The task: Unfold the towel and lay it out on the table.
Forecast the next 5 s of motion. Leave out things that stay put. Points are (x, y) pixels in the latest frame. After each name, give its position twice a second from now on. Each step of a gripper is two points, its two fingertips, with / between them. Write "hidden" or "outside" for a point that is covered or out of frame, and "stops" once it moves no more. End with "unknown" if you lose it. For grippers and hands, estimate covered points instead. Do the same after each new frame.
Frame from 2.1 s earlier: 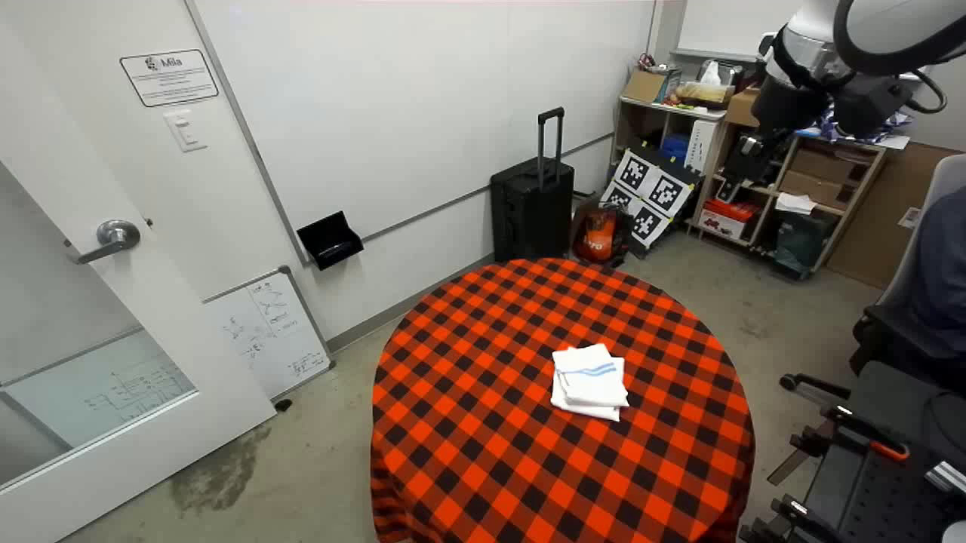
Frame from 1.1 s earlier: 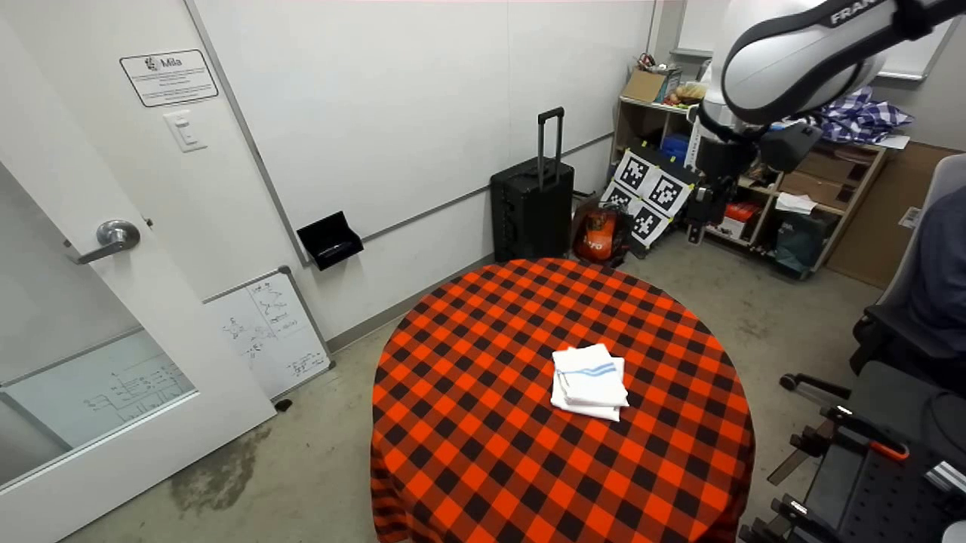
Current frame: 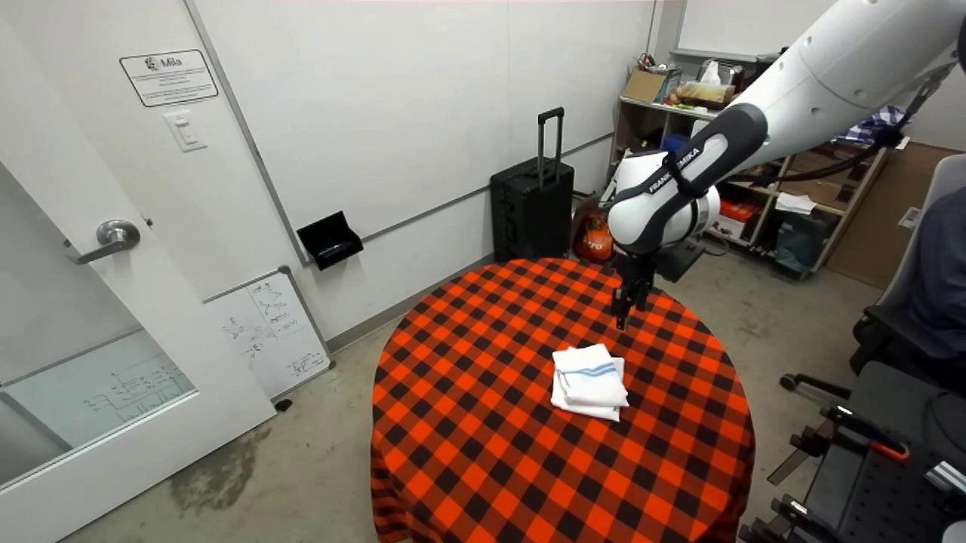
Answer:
white towel with blue stripes: (589, 382) (589, 382) (589, 382) (589, 382) (589, 381) (589, 381) (588, 376) (580, 354) (572, 331) (564, 307) (556, 271)
gripper: (642, 309)/(624, 328) (627, 320)/(611, 340) (613, 315)/(597, 333) (612, 329)/(597, 346) (612, 337)/(597, 353) (610, 353)/(596, 369) (598, 344)/(593, 350) (589, 327)/(587, 328) (565, 272)/(564, 274) (549, 207)/(548, 209) (546, 164)/(545, 166)

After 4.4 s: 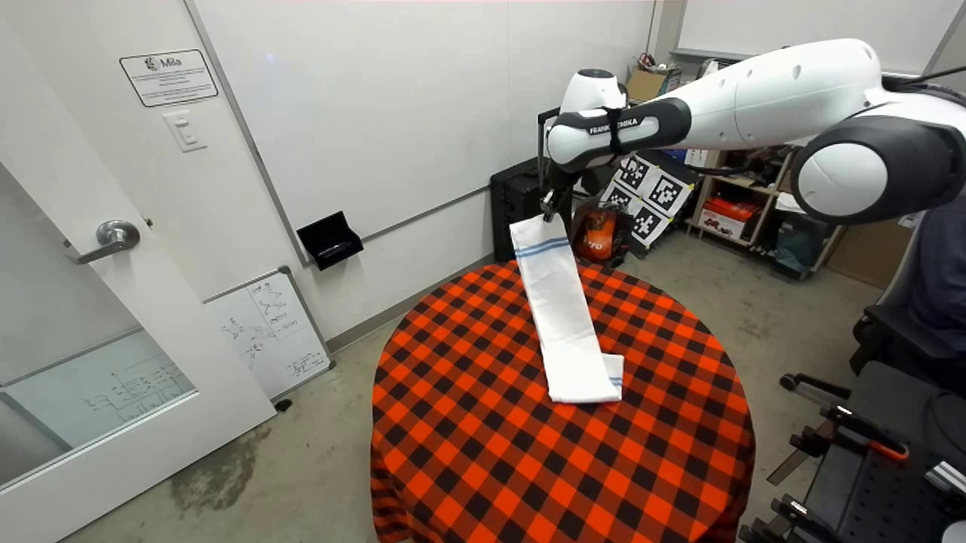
white towel with blue stripes: (566, 314) (558, 278) (550, 243) (547, 228) (537, 233) (524, 243) (510, 257) (499, 278) (494, 301) (492, 329) (496, 363)
gripper: (550, 218)/(549, 220) (547, 173)/(546, 174) (547, 128)/(545, 129) (550, 111)/(548, 113) (534, 123)/(532, 125) (515, 134)/(513, 136) (494, 160)/(492, 161) (477, 193)/(474, 195) (475, 229)/(473, 231) (474, 275)/(472, 278) (474, 322)/(473, 326)

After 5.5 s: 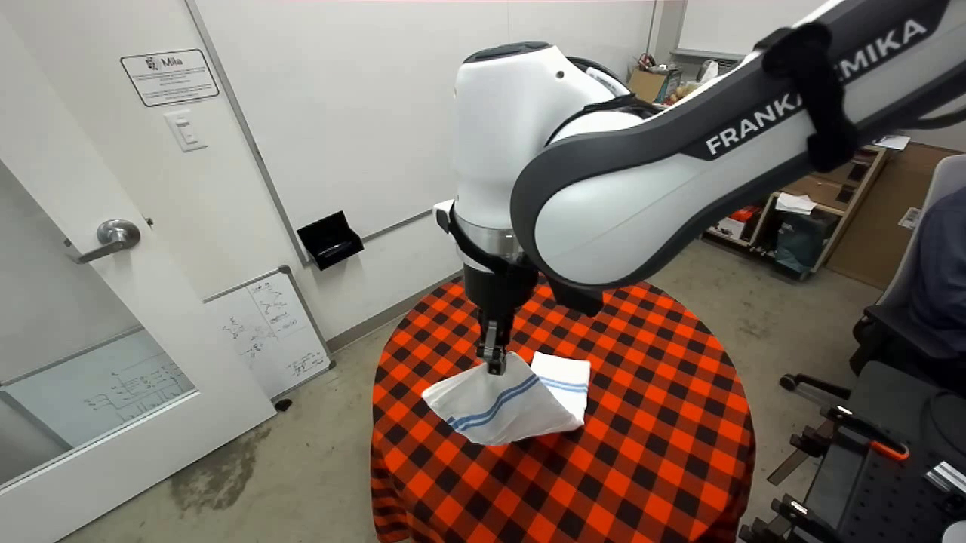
white towel with blue stripes: (510, 398) (518, 404) (524, 407) (536, 446) (540, 459) stops
gripper: (496, 363)/(495, 367) (510, 370)/(510, 374) (520, 375)/(520, 379) (541, 386)/(541, 412) (543, 370)/(542, 424) (543, 348)/(544, 398) (569, 292)/(566, 329) (600, 285)/(595, 314) (611, 301)/(603, 325) (607, 318)/(597, 339) (596, 330)/(584, 350)

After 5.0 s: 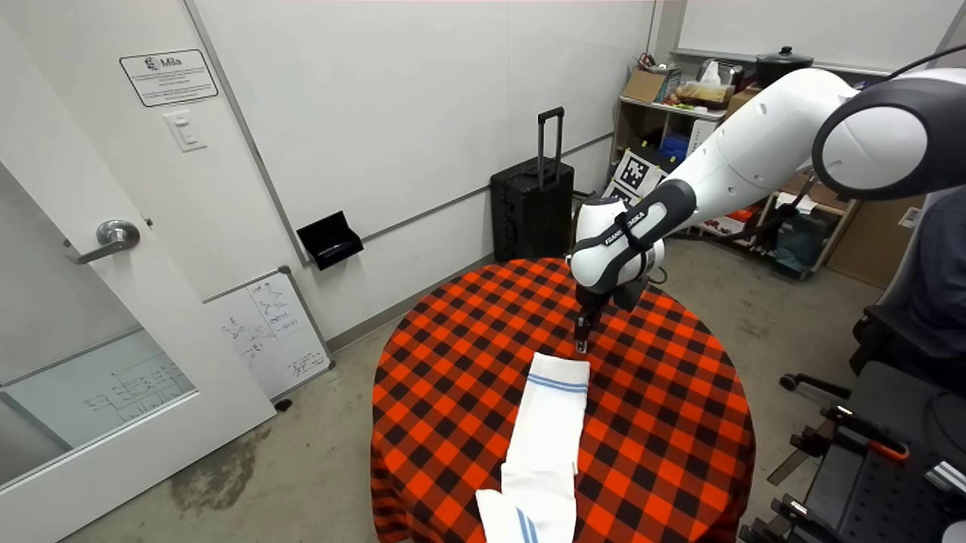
white towel with blue stripes: (540, 459) (540, 459) (540, 459) (540, 459) (540, 459) (541, 455) (546, 443) (558, 412) (571, 382) (579, 363) (583, 355)
gripper: (596, 330)/(584, 350) (588, 334)/(575, 354) (587, 343)/(574, 363) (593, 355)/(580, 374) (593, 365)/(585, 376) (587, 368)/(587, 368) (584, 334)/(583, 335) (595, 316)/(594, 317) (607, 286)/(606, 287) (616, 271)/(615, 272) (622, 266)/(621, 267)

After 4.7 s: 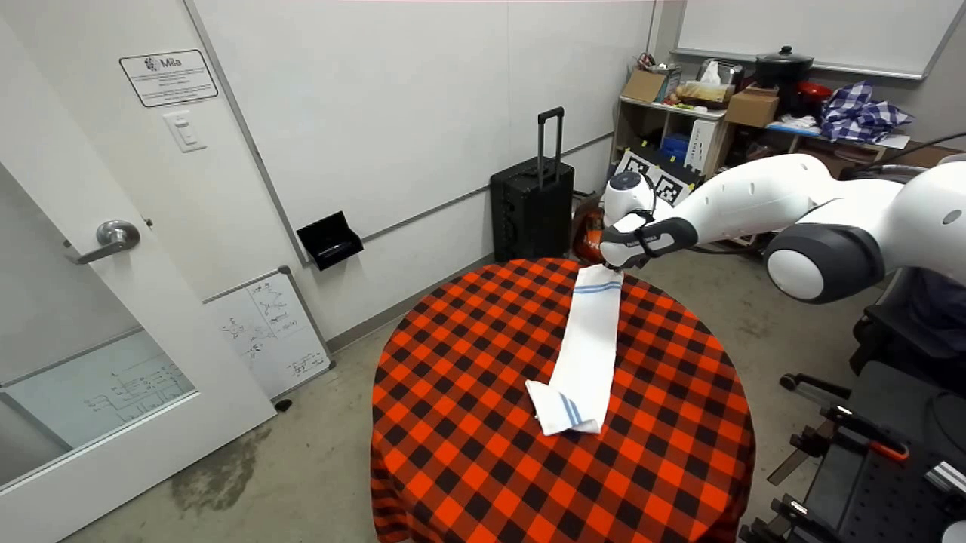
gripper: (620, 268)/(619, 269) (622, 266)/(619, 268) (624, 264)/(607, 276) (617, 269)/(594, 283) (608, 281)/(589, 296) (575, 294)/(561, 310) (576, 306)/(566, 326) (580, 320)/(574, 343) (609, 348)/(604, 373) (595, 352)/(588, 379) (594, 369)/(596, 403)

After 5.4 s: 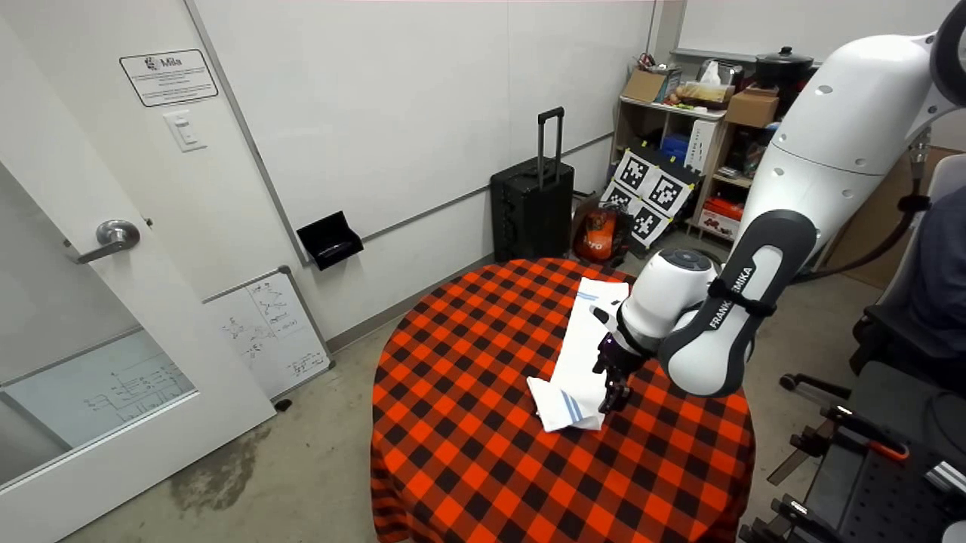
gripper: (595, 374)/(601, 410) (587, 379)/(595, 418) (578, 393)/(587, 434) (568, 390)/(577, 430) (562, 391)/(570, 430) (563, 399)/(569, 427) (564, 411)/(565, 416) (565, 410)/(565, 410) (563, 412)/(563, 412) (583, 425)/(583, 425) (602, 435)/(602, 435)

